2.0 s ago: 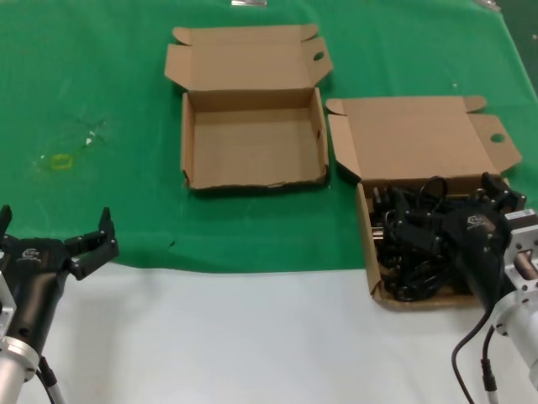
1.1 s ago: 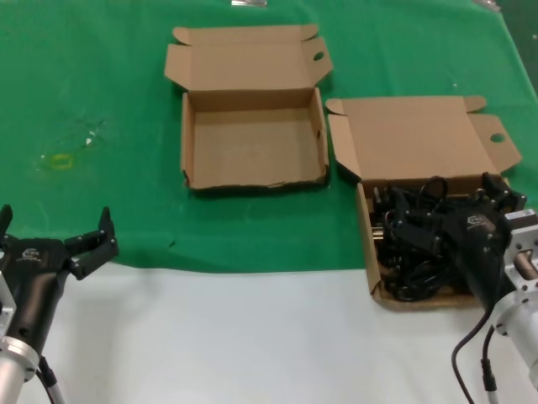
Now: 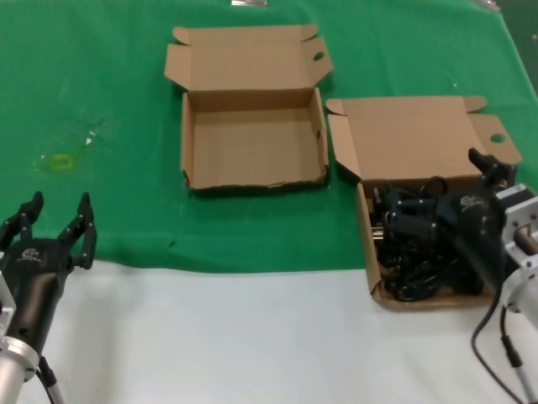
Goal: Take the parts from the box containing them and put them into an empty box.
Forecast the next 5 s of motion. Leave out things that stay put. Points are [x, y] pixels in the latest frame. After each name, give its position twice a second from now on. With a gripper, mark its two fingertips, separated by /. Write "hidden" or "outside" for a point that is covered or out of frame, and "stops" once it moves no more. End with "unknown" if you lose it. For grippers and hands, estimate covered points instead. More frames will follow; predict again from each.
bundled black power cord: [435, 219] [435, 219] [435, 219] [435, 219] [435, 219] [435, 219] [435, 219] [435, 219] [435, 211] [428, 199] [399, 173]
robot's left gripper: [29, 204]/[83, 203] [48, 200]/[67, 200] [54, 200]/[62, 199] stops
robot's right gripper: [391, 186]/[471, 155] [392, 180]/[460, 126] [397, 211]/[437, 132] [437, 265]/[439, 177] [458, 261]/[446, 178] [447, 254]/[434, 176] [444, 253]/[433, 188] [440, 248]/[433, 205] [435, 234]/[433, 218] [439, 206]/[438, 196] [417, 173]/[417, 164]

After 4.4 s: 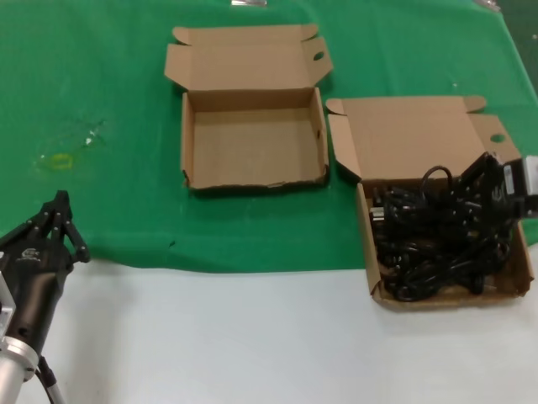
bundled black power cord: [434, 204] [405, 178] [376, 152] [335, 133] [287, 125] [266, 124] [262, 122] [260, 134] [256, 157] stops
robot's right gripper: [437, 213]/[436, 203] [425, 179]/[425, 169] [380, 157]/[380, 148] [327, 142]/[327, 133] [278, 133]/[278, 124] [256, 132]/[256, 123] [250, 131]/[250, 122] [248, 134]/[248, 123] [249, 143]/[249, 118] [257, 142]/[264, 96] [256, 160]/[269, 91]

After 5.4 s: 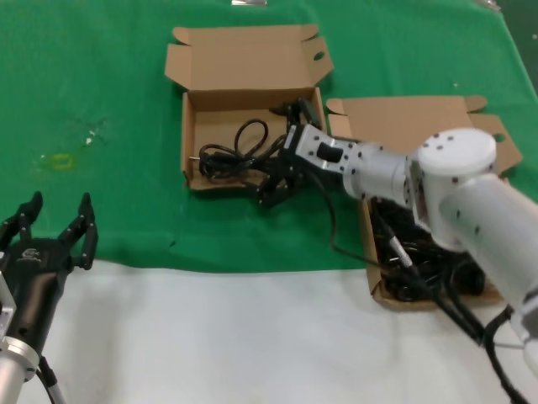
robot's left gripper: [41, 202]/[74, 201] [24, 206]/[87, 204] [10, 211]/[97, 209] [4, 214]/[101, 212] stops
robot's right gripper: [245, 181]/[272, 112] [252, 194]/[295, 135] [284, 199]/[342, 153] [339, 199]/[409, 168] [401, 197]/[483, 179] stops

